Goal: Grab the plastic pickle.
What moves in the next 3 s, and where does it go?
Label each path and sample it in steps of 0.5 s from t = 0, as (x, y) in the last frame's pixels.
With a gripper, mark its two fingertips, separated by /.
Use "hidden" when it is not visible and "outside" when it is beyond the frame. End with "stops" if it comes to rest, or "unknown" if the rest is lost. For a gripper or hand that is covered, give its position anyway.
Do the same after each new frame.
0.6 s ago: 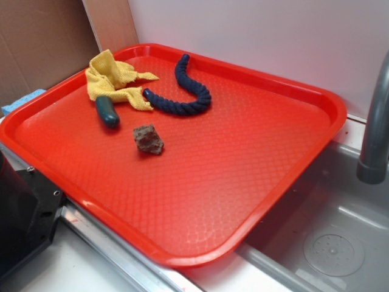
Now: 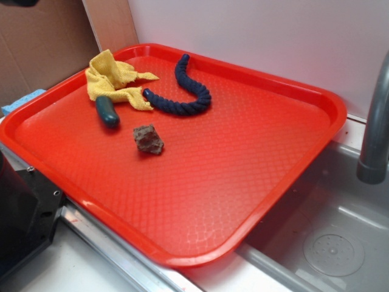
dark green plastic pickle: (108, 112) (108, 112) (108, 112) (108, 112) (108, 112) (108, 112) (107, 102)
robot's right gripper: outside/(26, 1) (5, 45)/(63, 32) (45, 79)/(97, 63) (70, 106)/(114, 88) (84, 120)/(125, 103) (97, 117)/(121, 107) (99, 104)/(125, 100)

